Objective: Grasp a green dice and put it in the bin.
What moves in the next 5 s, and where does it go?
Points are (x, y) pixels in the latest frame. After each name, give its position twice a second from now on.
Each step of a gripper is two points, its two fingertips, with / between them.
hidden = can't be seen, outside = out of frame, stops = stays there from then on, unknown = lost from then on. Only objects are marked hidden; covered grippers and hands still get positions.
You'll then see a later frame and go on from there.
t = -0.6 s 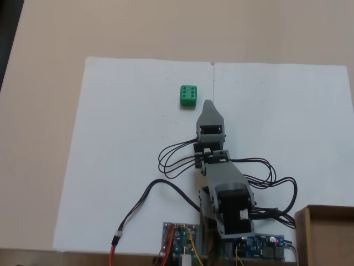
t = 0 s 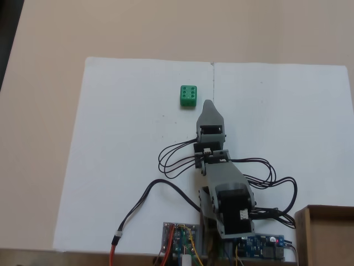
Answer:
gray robot gripper: (208, 101)/(208, 104) (208, 101)/(208, 104) (210, 96)/(210, 99) (217, 77)/(217, 82) (211, 78)/(211, 89) (189, 99)/(193, 118) (187, 92)/(191, 114) (185, 86)/(190, 109) (187, 89)/(191, 109) (187, 91)/(190, 105) (188, 91)/(190, 102)

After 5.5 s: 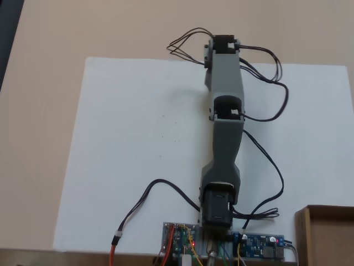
gray robot gripper: (220, 74)/(220, 86) (334, 112)/(325, 119) outside outside outside (261, 16)/(256, 36) (221, 138)/(221, 147) (225, 111)/(224, 115) (224, 99)/(223, 103) (231, 88)/(229, 102) (230, 94)/(229, 102)

